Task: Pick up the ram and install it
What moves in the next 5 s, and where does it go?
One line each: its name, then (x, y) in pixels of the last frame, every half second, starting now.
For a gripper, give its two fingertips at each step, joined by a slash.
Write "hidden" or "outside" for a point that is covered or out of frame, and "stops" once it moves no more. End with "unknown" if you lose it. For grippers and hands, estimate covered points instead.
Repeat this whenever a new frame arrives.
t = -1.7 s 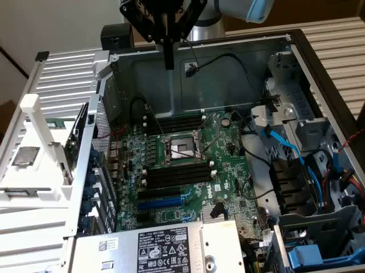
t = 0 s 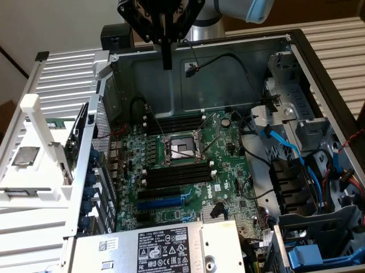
black two-finger gripper: (168, 69)/(167, 65) (155, 71)/(154, 66) (142, 73)/(142, 67) (128, 74)/(129, 69) (115, 76)/(115, 71) (94, 78)/(96, 73) (70, 84)/(72, 78) (47, 91)/(51, 84) (34, 98)/(38, 91) (20, 104)/(25, 97) (7, 110)/(12, 103)

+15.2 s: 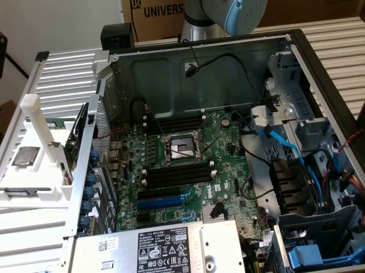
black two-finger gripper: outside outside (0, 118)/(0, 107) (0, 120)/(0, 109) (0, 123)/(0, 112) (0, 130)/(2, 118) (0, 136)/(1, 124) (0, 144)/(0, 131) (0, 151)/(2, 139) (0, 159)/(3, 146) (0, 167)/(5, 155)

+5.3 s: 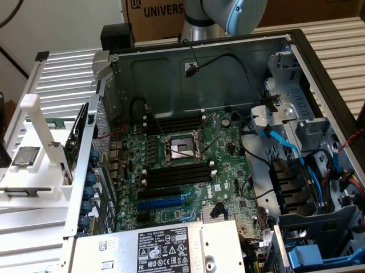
black two-finger gripper: (1, 175)/(7, 163) (6, 180)/(12, 168) (10, 186)/(16, 173) (14, 189)/(19, 176) (17, 191)/(23, 179) (21, 194)/(26, 182) (24, 196)/(30, 184) (25, 197)/(30, 185) (25, 198)/(31, 186) (26, 197)/(30, 189) (27, 196)/(29, 191)

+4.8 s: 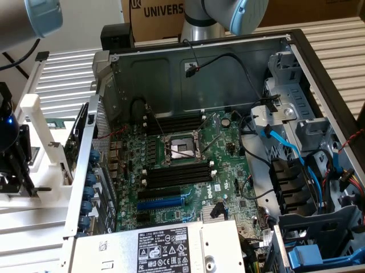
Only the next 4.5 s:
green RAM stick: (25, 192) (25, 192) (24, 191) (23, 188) (21, 185) (17, 179) (12, 173) (8, 164) (5, 160) (2, 144)
black two-finger gripper: (27, 196)/(29, 191) (27, 195)/(29, 192) (26, 194)/(27, 191) (23, 190)/(25, 187) (21, 186)/(22, 183) (16, 181)/(18, 178) (11, 174)/(13, 171) (6, 165)/(8, 162) (2, 160)/(5, 157) outside

